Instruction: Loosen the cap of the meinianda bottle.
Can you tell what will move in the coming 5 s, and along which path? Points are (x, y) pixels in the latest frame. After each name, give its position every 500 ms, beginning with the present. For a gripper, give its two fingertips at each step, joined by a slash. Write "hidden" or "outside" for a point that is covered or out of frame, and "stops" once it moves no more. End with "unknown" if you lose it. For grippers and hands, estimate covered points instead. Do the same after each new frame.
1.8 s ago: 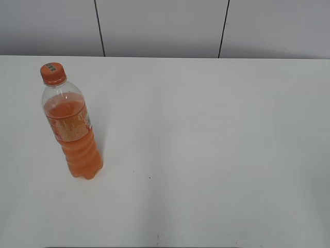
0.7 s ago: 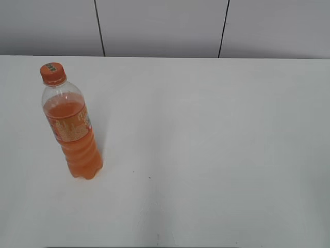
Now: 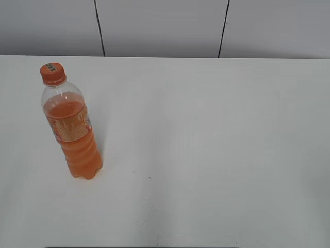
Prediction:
robot's left gripper: outside outside outside outside outside outside outside (24, 116)/(31, 133) (31, 116)/(37, 134) (45, 130)/(51, 151) (57, 137)/(63, 155)

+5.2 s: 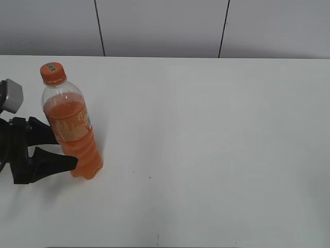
orange soda bottle: (72, 124) (72, 124) (72, 123) (86, 128) (112, 136) stops
robot's left gripper: (66, 142)/(71, 161) (76, 138)/(83, 153) (79, 140)/(83, 153) (95, 143)/(97, 159) (116, 148)/(118, 165) stops
robot's right gripper: outside outside outside outside outside outside outside (226, 12)/(245, 5) (147, 65)/(164, 52) (102, 57)/(120, 43) (77, 69)/(98, 52)

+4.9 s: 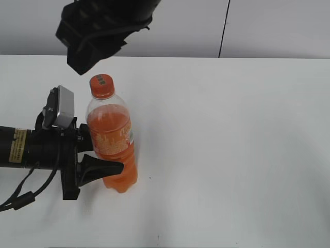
robot's right gripper: (77, 68)/(98, 52) (86, 83)/(105, 66) (94, 94)/(112, 77) (92, 92)/(109, 77) (91, 91)/(108, 76) (95, 96)/(109, 83) (100, 95)/(110, 83) (108, 99)/(103, 83) (107, 95)/(98, 77) (109, 107)/(98, 75) (74, 68)/(97, 44)

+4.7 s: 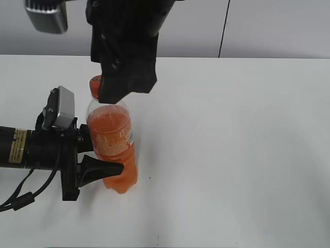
robot's right gripper: (105, 98)/(98, 64) (75, 59)/(107, 47) (85, 79)/(117, 72) (88, 89)/(118, 81) (93, 89)/(111, 84) (97, 94)/(110, 85) (104, 95)/(106, 81) (109, 95)/(104, 80) (109, 98)/(99, 70) (78, 68)/(100, 49) (76, 63)/(107, 52)

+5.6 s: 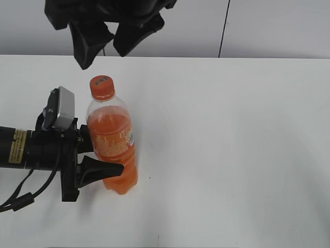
robot's right gripper: (84, 64)/(117, 54) (81, 80)/(113, 69) (90, 87)/(118, 74) (91, 86)/(108, 79) (83, 90)/(106, 80) (84, 83)/(108, 73) (91, 96)/(114, 86) (92, 94)/(113, 84) (94, 93)/(110, 85) (102, 95)/(103, 80) (106, 94)/(99, 79)

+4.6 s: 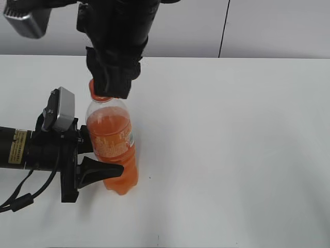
robot's right gripper: (103, 94)/(103, 79) (106, 94)/(99, 79) (91, 82)/(81, 51) (83, 63)/(115, 50) (89, 87)/(118, 74) (94, 86)/(110, 78) (93, 90)/(105, 78) (99, 90)/(96, 75) (100, 90)/(96, 73) (84, 75)/(103, 54) (82, 67)/(115, 58)

